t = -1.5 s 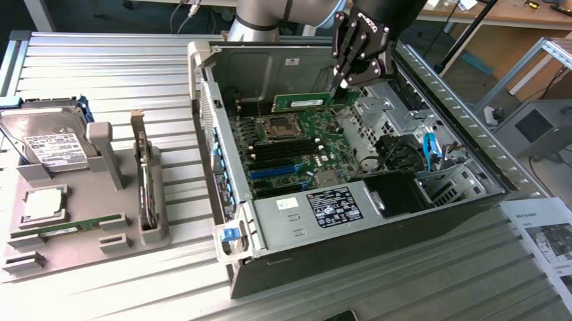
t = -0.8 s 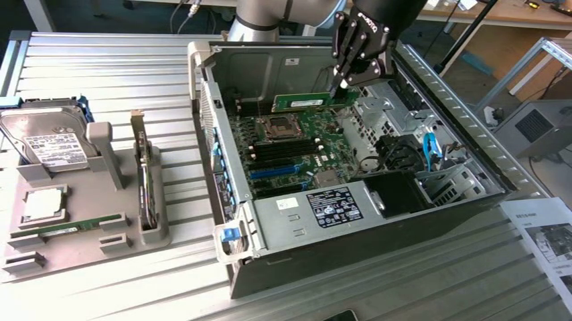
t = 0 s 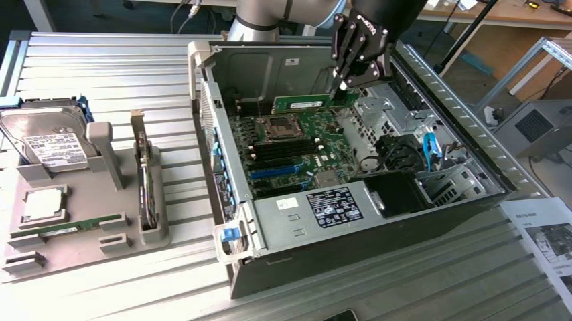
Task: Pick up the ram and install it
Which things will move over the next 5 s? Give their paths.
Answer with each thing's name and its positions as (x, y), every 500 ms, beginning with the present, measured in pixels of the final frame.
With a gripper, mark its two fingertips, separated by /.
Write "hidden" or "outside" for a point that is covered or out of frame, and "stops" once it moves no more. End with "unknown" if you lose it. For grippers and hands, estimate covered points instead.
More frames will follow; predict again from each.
green RAM stick: (315, 102) (313, 105) (312, 108) (311, 112) (310, 114) (309, 116) (309, 118) (308, 119) (307, 122) (305, 127) (303, 132)
gripper: (335, 95)/(336, 96) (334, 100)/(334, 101) (332, 104)/(332, 105) (330, 108)/(331, 109) (330, 108)/(331, 109) (330, 108)/(331, 109) (330, 108)/(330, 109) (328, 112)/(329, 113) (326, 116)/(327, 117) (325, 120)/(325, 121) (323, 125)/(323, 126)

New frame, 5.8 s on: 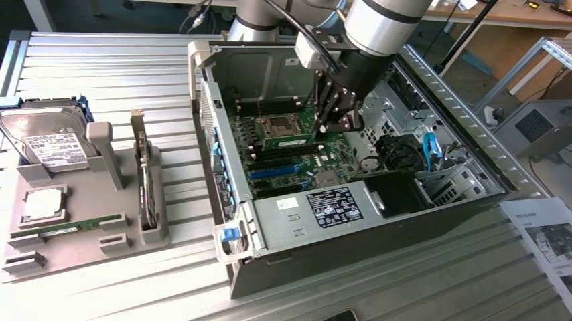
green RAM stick: (299, 140) (299, 140) (298, 139) (296, 136) (294, 134) (293, 132) (292, 131) stops
gripper: (319, 133)/(320, 134) (319, 134)/(319, 135) (318, 133)/(318, 134) (315, 130)/(316, 131) (313, 128)/(314, 129) (311, 126)/(312, 127) stops

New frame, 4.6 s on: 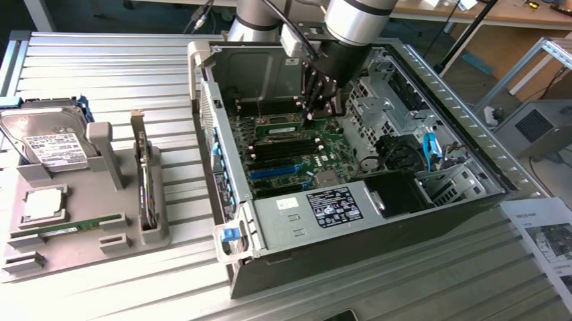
green RAM stick: (289, 128) (289, 129) (289, 131) (288, 133) (291, 133) (294, 133) (296, 133) (295, 134) (294, 136) stops
gripper: (307, 123)/(308, 124) (307, 123)/(308, 124) (307, 126)/(307, 127) (306, 128)/(306, 129) (308, 128)/(308, 129) (311, 127)/(312, 128) (313, 127)/(314, 128) (313, 128)/(313, 129) (312, 131)/(312, 132) stops

